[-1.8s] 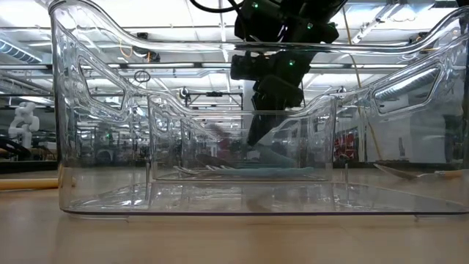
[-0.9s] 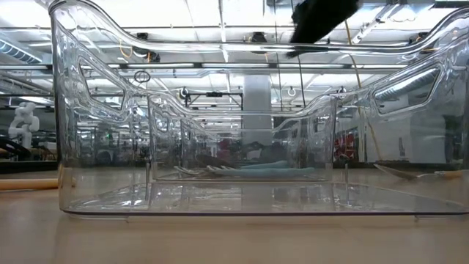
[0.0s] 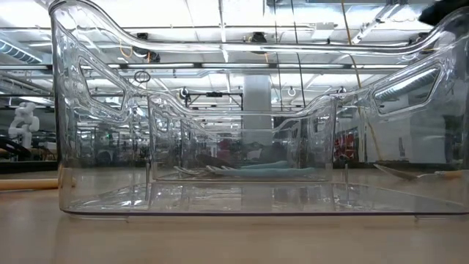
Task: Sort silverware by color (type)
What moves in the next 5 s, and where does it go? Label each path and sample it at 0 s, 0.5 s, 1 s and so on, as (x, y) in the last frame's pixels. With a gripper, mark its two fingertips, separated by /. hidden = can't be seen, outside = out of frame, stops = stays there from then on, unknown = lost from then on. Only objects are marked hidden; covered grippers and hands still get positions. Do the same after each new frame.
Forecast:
robot's right gripper: outside/(450, 65) outside outside outside outside outside outside outside outside outside outside

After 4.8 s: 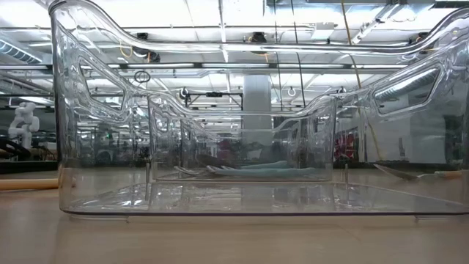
orange-handled fork: hidden hidden hidden hidden (400, 6) (316, 23) (260, 64) (254, 117) (259, 136) (264, 160) (263, 171)
robot's right gripper: outside outside outside outside outside outside (257, 64)/(254, 65) (258, 118)/(256, 118) (259, 129)/(258, 129) (264, 149)/(262, 147) (259, 140)/(256, 137)

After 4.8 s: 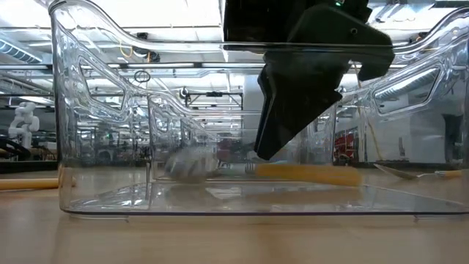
orange-handled fork: (264, 170) (261, 172) (259, 175) stops
orange-handled spoon: (26, 184) (26, 184) (26, 184) (26, 184) (26, 184) (26, 184) (26, 184) (28, 186) (32, 174) (37, 153) (51, 84)
robot's left gripper: outside outside outside outside outside outside outside outside outside outside (12, 87)/(10, 89)
robot's right gripper: (260, 147)/(258, 145) (267, 74)/(262, 79) outside outside outside outside outside outside stops

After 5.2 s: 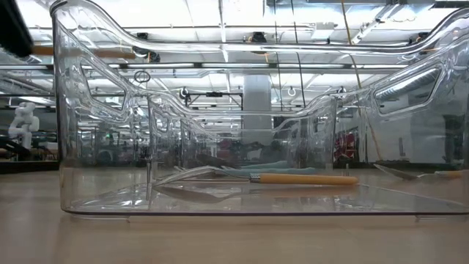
orange-handled spoon: (57, 51) (75, 32) (111, 32) hidden hidden hidden hidden hidden hidden (202, 154) (206, 162)
robot's left gripper: (31, 56)/(29, 56) (56, 36)/(55, 37) (129, 30)/(128, 31) outside outside outside outside outside outside outside outside

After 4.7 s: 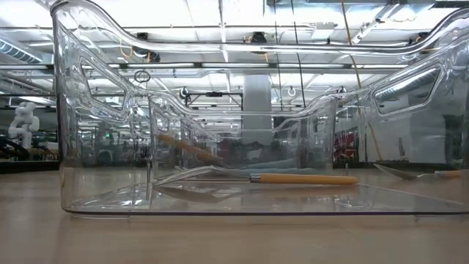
orange-handled spoon: (202, 154) (208, 168) (208, 168) (208, 168) (208, 168) (208, 168) (208, 168) (208, 166) (208, 154) (213, 136) (240, 90)
robot's left gripper: outside outside (159, 26)/(159, 28) (148, 41)/(147, 41) (155, 56)/(154, 56) (163, 56)/(162, 56) stops
robot's right gripper: outside outside (237, 59)/(237, 59) (226, 131)/(225, 131) (230, 141)/(227, 140) (229, 144)/(225, 143) (229, 158)/(224, 156) (232, 168)/(228, 166) (232, 168)/(232, 167) (229, 138)/(228, 138) (238, 86)/(238, 86)

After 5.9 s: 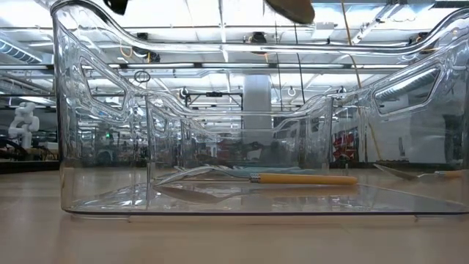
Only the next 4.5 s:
orange-handled spoon: (288, 7) (290, 7) (291, 7) (287, 9) (281, 12) (274, 15) (265, 18) (256, 21) (245, 21) (237, 21)

